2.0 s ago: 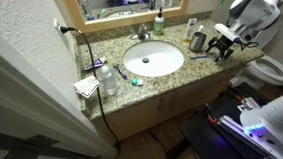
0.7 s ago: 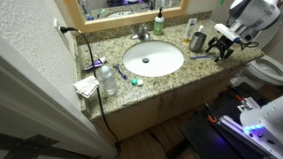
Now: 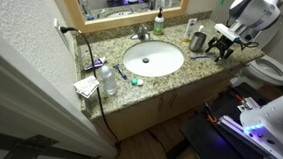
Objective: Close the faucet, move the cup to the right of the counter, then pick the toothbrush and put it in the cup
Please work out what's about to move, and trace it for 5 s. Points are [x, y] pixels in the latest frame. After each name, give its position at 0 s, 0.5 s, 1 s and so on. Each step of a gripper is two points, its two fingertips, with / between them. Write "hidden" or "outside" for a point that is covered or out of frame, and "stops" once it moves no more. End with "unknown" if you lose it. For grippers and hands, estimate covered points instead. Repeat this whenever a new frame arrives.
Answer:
blue toothbrush: [204, 57] [204, 57] [204, 57] [204, 57] [204, 57] [205, 59] [215, 55] [225, 58] [235, 63] [245, 69] [247, 70]
gripper: [216, 61]/[207, 53] [216, 61]/[207, 53] [216, 61]/[207, 53] [215, 61]/[207, 53] [210, 61]/[206, 56] [208, 59]/[207, 58] [214, 56]/[214, 55] [238, 54]/[238, 53] [242, 53]/[241, 52] [252, 63]/[251, 62] [253, 71]/[252, 70]

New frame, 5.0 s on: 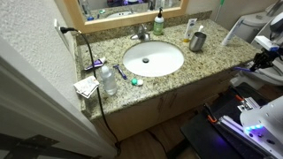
blue toothbrush: [247, 70] [247, 70] [247, 70] [247, 70] [262, 66] [275, 59] [279, 51] [281, 46] hidden hidden [254, 2]
gripper: [253, 71]/[252, 70] [253, 71]/[252, 70] [253, 71]/[252, 70] [253, 71]/[252, 70] [274, 64]/[274, 63] outside outside outside outside outside outside

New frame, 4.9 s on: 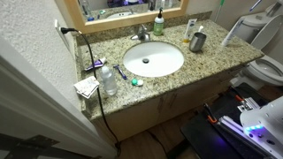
blue toothbrush: [259, 1] [240, 5] [229, 12] [219, 18] [211, 24] [206, 29] hidden [203, 45] stops
gripper: outside outside [233, 6]/[231, 6] [226, 10]/[225, 9] [220, 13]/[219, 12] [212, 21]/[211, 20] [210, 25]/[209, 25] [210, 29]/[205, 26] [219, 22]/[208, 12] [230, 33]/[223, 20] [227, 32]/[223, 17]

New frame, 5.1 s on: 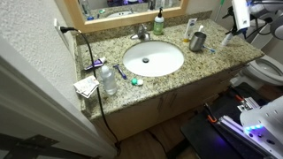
small white and yellow tube: [199, 34] [199, 34] [199, 34] [199, 34] [199, 34] [199, 34] [199, 34] [199, 34] [199, 34] [199, 34] [204, 35]
gripper: [226, 33]/[223, 18] [218, 40]/[216, 26] [207, 45]/[205, 31] [210, 46]/[210, 33] [217, 43]/[219, 31] [210, 49]/[212, 42] [209, 47]/[212, 42] [207, 48]/[210, 44] [206, 49]/[209, 45] [207, 48]/[209, 46] [209, 47]/[209, 47]

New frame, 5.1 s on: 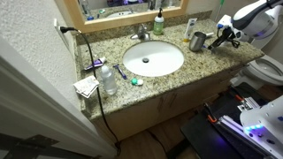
blue toothbrush: [204, 46] [212, 43] [216, 41] [215, 41] [214, 38] [216, 30] [219, 26] [219, 21] [216, 24] [212, 28] [210, 31]
gripper: [210, 48]/[210, 47] [221, 43]/[222, 43] [227, 38]/[227, 38] [222, 39]/[222, 39] [225, 35]/[226, 34] [227, 29]/[227, 29] [233, 25]/[233, 24] [232, 22]/[232, 21] [228, 24]/[228, 23] [225, 26]/[225, 25] [217, 27]/[217, 27]

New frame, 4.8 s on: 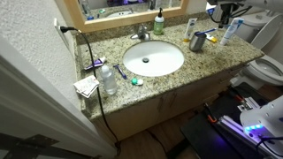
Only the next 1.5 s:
gripper: [221, 26]/[221, 26] [211, 29]/[211, 28] [213, 31]/[212, 28] [217, 29]/[216, 20]

